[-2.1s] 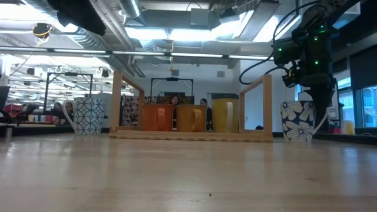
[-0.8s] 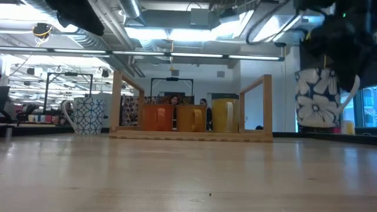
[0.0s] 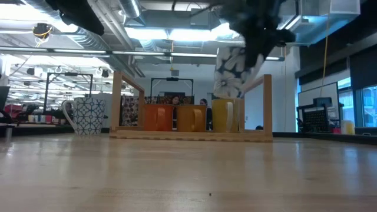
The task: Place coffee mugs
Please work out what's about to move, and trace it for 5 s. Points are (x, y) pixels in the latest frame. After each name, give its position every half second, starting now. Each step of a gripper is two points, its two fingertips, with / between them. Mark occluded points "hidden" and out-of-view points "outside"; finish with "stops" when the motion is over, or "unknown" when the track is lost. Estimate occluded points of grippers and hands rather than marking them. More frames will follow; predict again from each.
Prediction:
navy mug with white flowers: (233, 73) (230, 94) (232, 112) (233, 112) (229, 110) (233, 114) stops
robot's left gripper: (104, 33)/(103, 30) (104, 33)/(103, 30) (104, 33)/(103, 30) (104, 33)/(104, 30) (104, 32)/(104, 29) (104, 32)/(104, 29) (104, 32)/(104, 30) (104, 32)/(104, 30) (108, 29)/(108, 25) (98, 32)/(100, 28) (85, 71)/(91, 70)
robot's right gripper: (251, 68)/(254, 69) (242, 89)/(245, 89) (244, 107)/(247, 107) (245, 108)/(248, 107) (238, 105)/(241, 105) (240, 108)/(245, 108) (239, 108)/(247, 108) (229, 84)/(238, 83) (228, 61)/(236, 61) (277, 29)/(279, 40) (289, 33)/(289, 43)

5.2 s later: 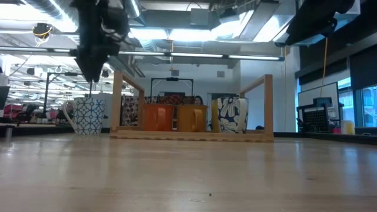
white mug with blue geometric pattern: (87, 116) (87, 116) (87, 116) (84, 110) (89, 71) (99, 37) (131, 78) (156, 112) (158, 112) stops
robot's left gripper: (89, 80)/(95, 81) (86, 95)/(91, 96) (85, 106)/(90, 107) (81, 111)/(81, 111) (75, 73)/(76, 73) (97, 36)/(97, 35) (131, 84)/(132, 84) (147, 110)/(148, 110) (146, 107)/(151, 106) (135, 46)/(137, 42) (121, 74)/(121, 69)
robot's right gripper: (287, 34)/(287, 43) (284, 35)/(285, 43) (284, 36)/(285, 44) (282, 36)/(283, 43) (285, 40)/(286, 46) (286, 41)/(285, 45) (280, 48)/(280, 52) (275, 65)/(276, 68) (275, 65)/(277, 68) (279, 66)/(279, 69) (277, 61)/(276, 64)

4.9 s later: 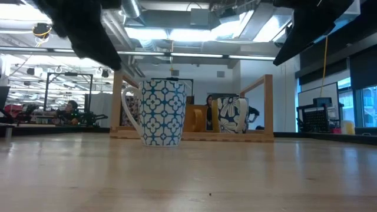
white mug with blue geometric pattern: (160, 113) (160, 113) (160, 113) (166, 105) (166, 89) (159, 91) (155, 106) (153, 113) stops
robot's left gripper: (121, 67)/(120, 62) (130, 84)/(130, 80) (131, 110)/(129, 110) (142, 105)/(143, 104) (155, 72)/(158, 70) (153, 85)/(157, 84) (151, 101)/(155, 101) (148, 108)/(155, 108) (149, 93)/(159, 92) (154, 56)/(161, 54) (125, 31)/(122, 25)
robot's right gripper: (277, 61)/(276, 64) (276, 60)/(276, 64) (274, 59)/(274, 63) (274, 59)/(274, 64) (265, 56)/(268, 57) (265, 56)/(268, 57) (264, 55)/(267, 57) (264, 55)/(267, 57) (265, 56)/(268, 58) (264, 41)/(263, 50) outside

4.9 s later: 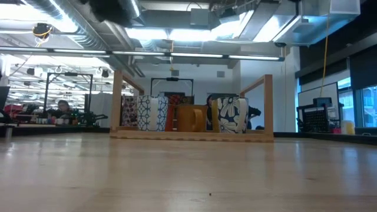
white mug with yellow dots: hidden hidden hidden hidden hidden hidden hidden (320, 90) (267, 96) (211, 86) (194, 88)
robot's left gripper: (136, 25)/(134, 19) (104, 51)/(101, 46) (106, 50)/(102, 44) (106, 49)/(103, 44) (108, 49)/(105, 44) stops
robot's right gripper: outside outside outside outside outside outside (375, 45)/(375, 45) (301, 50)/(301, 50) (255, 58)/(255, 58) (216, 59)/(216, 59) (196, 69)/(196, 69)

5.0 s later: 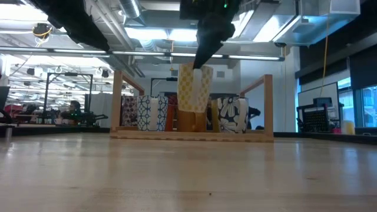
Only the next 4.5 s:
white mug with yellow dots: (194, 88) (194, 112) (193, 113) stops
robot's left gripper: (109, 49)/(106, 44) (114, 42)/(112, 36) (115, 40)/(114, 34) (122, 18)/(121, 12) (105, 2)/(105, 2) (95, 26)/(95, 26) (91, 53)/(91, 53) (87, 49)/(86, 48) stops
robot's right gripper: (196, 69)/(196, 69) (195, 93)/(195, 93) (194, 101)/(194, 101) (204, 75)/(204, 76) (235, 27)/(234, 30) (273, 27)/(273, 29) (290, 64)/(290, 65) (289, 48)/(289, 49) (298, 32)/(297, 34) (299, 46)/(298, 48)

